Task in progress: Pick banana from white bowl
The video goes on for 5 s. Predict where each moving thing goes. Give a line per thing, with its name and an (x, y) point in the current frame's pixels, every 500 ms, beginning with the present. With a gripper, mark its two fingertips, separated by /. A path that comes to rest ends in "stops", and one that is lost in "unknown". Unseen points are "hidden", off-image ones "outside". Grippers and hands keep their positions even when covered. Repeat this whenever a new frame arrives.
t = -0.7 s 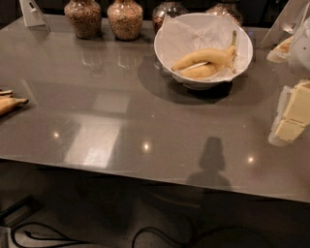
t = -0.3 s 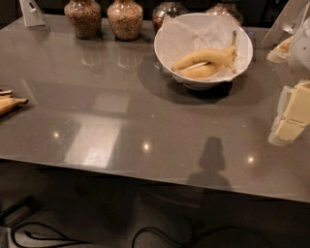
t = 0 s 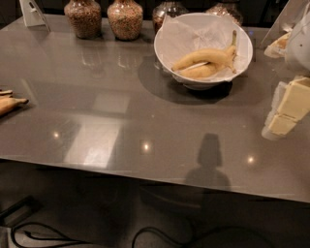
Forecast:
robot gripper: (269, 136)/(266, 53) (234, 104)/(242, 28) (215, 85)/(229, 14) (208, 77)/(224, 8) (206, 75)/(223, 16) (206, 71)/(223, 26) (211, 69)/(225, 34) (214, 68)/(225, 41) (214, 67)/(224, 45) (215, 65)/(223, 46) (216, 60)/(225, 40)

